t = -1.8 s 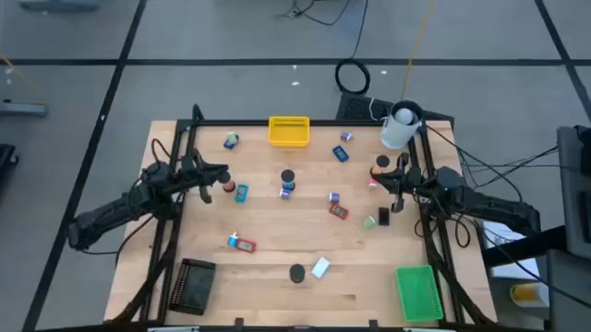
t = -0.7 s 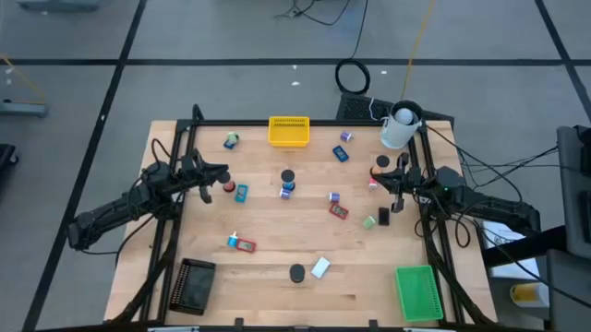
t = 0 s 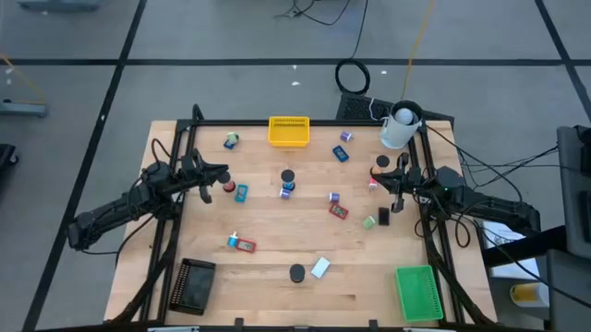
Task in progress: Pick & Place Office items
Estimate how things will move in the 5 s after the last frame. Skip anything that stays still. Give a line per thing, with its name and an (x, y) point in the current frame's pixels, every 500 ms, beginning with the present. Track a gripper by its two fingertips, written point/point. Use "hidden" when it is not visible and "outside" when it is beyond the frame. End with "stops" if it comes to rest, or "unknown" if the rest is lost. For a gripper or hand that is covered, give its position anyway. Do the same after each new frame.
robot's left gripper: (229, 166)/(229, 168) (229, 166)/(229, 168) (229, 166)/(229, 168) (229, 166)/(229, 168) (229, 166)/(229, 168) (229, 166)/(229, 168) (228, 166)/(229, 168) (223, 158)/(224, 159) (237, 170)/(237, 170) (260, 164)/(262, 171) (281, 167)/(285, 182)
robot's right gripper: (370, 180)/(370, 179) (370, 180)/(370, 179) (374, 175)/(374, 175) (373, 164)/(373, 163) (368, 166)/(368, 165) (362, 169)/(362, 168) (358, 166)/(358, 166) (351, 170)/(351, 170) (346, 174)/(346, 174) (345, 166)/(345, 166) (345, 166)/(345, 166)

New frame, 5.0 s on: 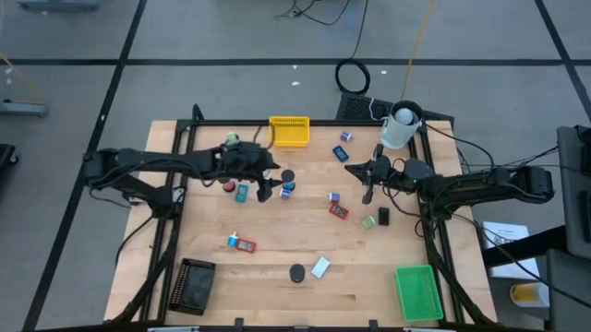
blue bottle with black cap: (288, 180) (288, 180) (287, 170) (285, 161) (284, 151) hidden hidden hidden hidden hidden hidden
robot's left gripper: (281, 167)/(285, 182) (285, 163)/(292, 182) (288, 165)/(294, 183) (289, 170)/(292, 181) (278, 138)/(285, 148) (276, 116)/(283, 124) (278, 116)/(286, 124) (275, 115)/(284, 122) (276, 116)/(284, 123) (273, 116)/(285, 126) (274, 110)/(285, 121)

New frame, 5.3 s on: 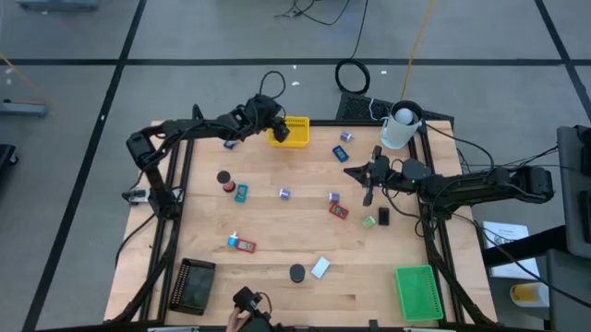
robot's left gripper: (273, 108)/(284, 119) (264, 104)/(271, 111) (272, 141)/(272, 141) (261, 162)/(261, 163) (249, 168)/(249, 169) stops
robot's right gripper: (344, 169)/(344, 169) (344, 169)/(344, 169) (345, 168)/(345, 168) (345, 168)/(345, 167) (346, 163)/(346, 163) (343, 160)/(344, 158) (340, 163)/(342, 159) (347, 175)/(347, 174) (334, 184)/(336, 180) (334, 192)/(337, 180) (335, 198)/(339, 184)

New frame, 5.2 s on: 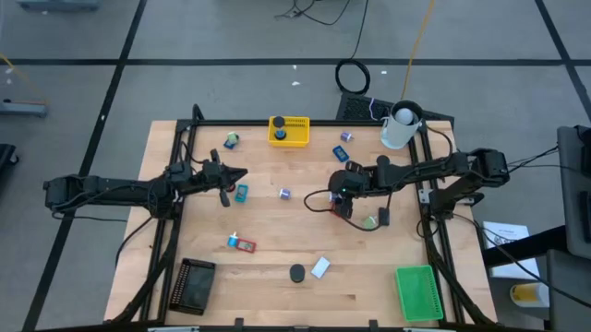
red rectangular eraser: (339, 211) (339, 211) (339, 211) hidden hidden hidden (357, 230) (372, 246) hidden hidden hidden
robot's right gripper: (333, 198)/(336, 185) (335, 207)/(341, 192) (335, 212)/(343, 197) (334, 217)/(341, 202) (336, 214)/(341, 205) (338, 216)/(341, 208) (356, 237)/(360, 228) (385, 266)/(389, 258) (412, 284)/(419, 279) stops

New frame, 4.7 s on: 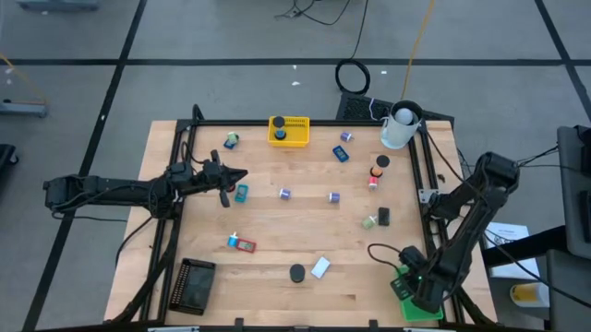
robot's left gripper: (248, 171)/(248, 173) (248, 171)/(248, 173) (247, 169)/(248, 171) (248, 170)/(248, 172) (248, 174)/(249, 175) (253, 181)/(253, 182) (245, 207)/(246, 209) (240, 209)/(240, 211) (241, 214)/(242, 218) (234, 226)/(241, 236) (224, 228)/(235, 238)
robot's right gripper: (409, 287)/(417, 282) (408, 288)/(418, 282) (416, 291)/(420, 288) (378, 247)/(378, 247) (334, 203)/(334, 203) (335, 183)/(335, 183) stops

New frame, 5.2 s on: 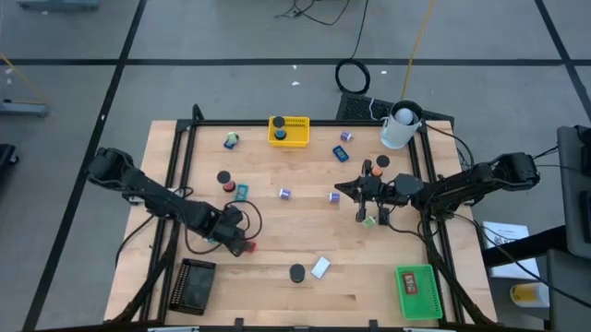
robot's left gripper: (227, 232)/(237, 241) (212, 227)/(218, 241) (204, 226)/(209, 240) (208, 234)/(210, 241) (213, 243)/(216, 252) (189, 267)/(195, 275) (190, 272)/(197, 277) (196, 269)/(203, 273) (193, 269)/(200, 274) (190, 268)/(200, 277) (183, 269)/(191, 282)

